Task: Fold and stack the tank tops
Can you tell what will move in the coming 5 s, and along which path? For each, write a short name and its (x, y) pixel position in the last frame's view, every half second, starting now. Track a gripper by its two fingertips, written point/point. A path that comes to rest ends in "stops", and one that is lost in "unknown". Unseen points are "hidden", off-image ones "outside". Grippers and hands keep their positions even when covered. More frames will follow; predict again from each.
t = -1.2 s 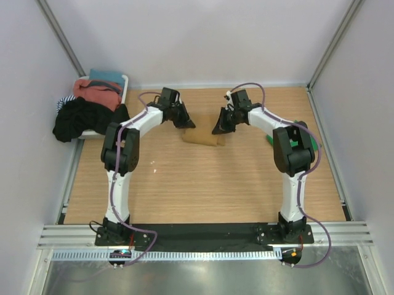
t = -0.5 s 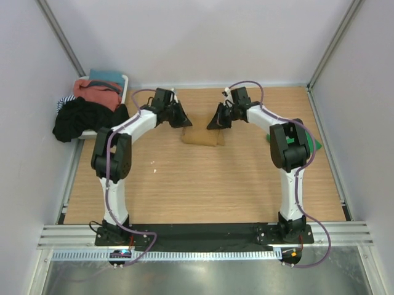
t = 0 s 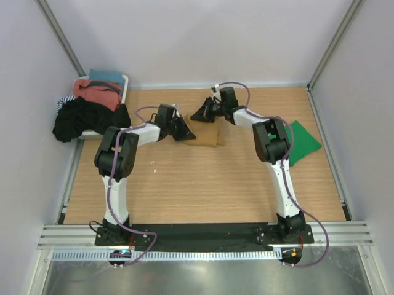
tan folded tank top: (204, 130) (203, 128) (203, 128) (203, 128) (205, 129) (208, 132) (212, 135) (229, 140) (261, 132) (277, 133) (286, 130)
robot's left gripper: (195, 137)/(195, 137) (195, 137)/(195, 137) (187, 133)/(191, 132) (180, 134)/(192, 128) (184, 132)/(194, 127) (189, 130)/(191, 129) (196, 131)/(197, 131) (224, 140)/(224, 140) (259, 129)/(260, 129) (274, 129)/(274, 129) (285, 121)/(286, 121)
robot's right gripper: (191, 119)/(191, 119) (191, 115)/(191, 115) (197, 100)/(200, 103) (214, 126)/(227, 130) (214, 127)/(225, 130) (208, 129)/(210, 130) (215, 133)/(216, 134) (236, 133)/(237, 134) (268, 131)/(270, 132) (283, 134)/(284, 135) (292, 139)/(293, 140)

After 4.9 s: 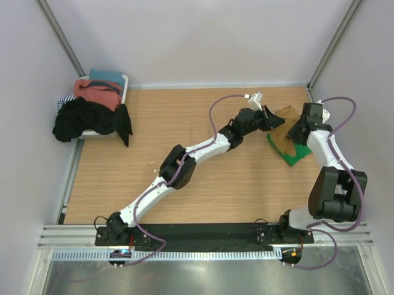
tan folded tank top: (286, 130) (288, 133) (290, 137) (293, 142) stops
robot's left gripper: (284, 121)/(285, 121) (286, 123)/(286, 123) (283, 130)/(283, 130) (278, 128)/(290, 128) (270, 106)/(284, 106) (256, 115)/(272, 117) (223, 108)/(239, 107) (206, 130)/(220, 129) (188, 129)/(207, 128) (160, 153)/(180, 153) (155, 169)/(174, 171)
robot's right gripper: (291, 138)/(292, 139) (295, 141)/(296, 142) (298, 145)/(299, 146) (299, 148)/(303, 152) (299, 143)/(311, 156) (312, 129)/(318, 136) (283, 117)/(283, 117) (280, 128)/(280, 128) (286, 112)/(288, 121) (267, 121)/(282, 130) (252, 158)/(267, 163)

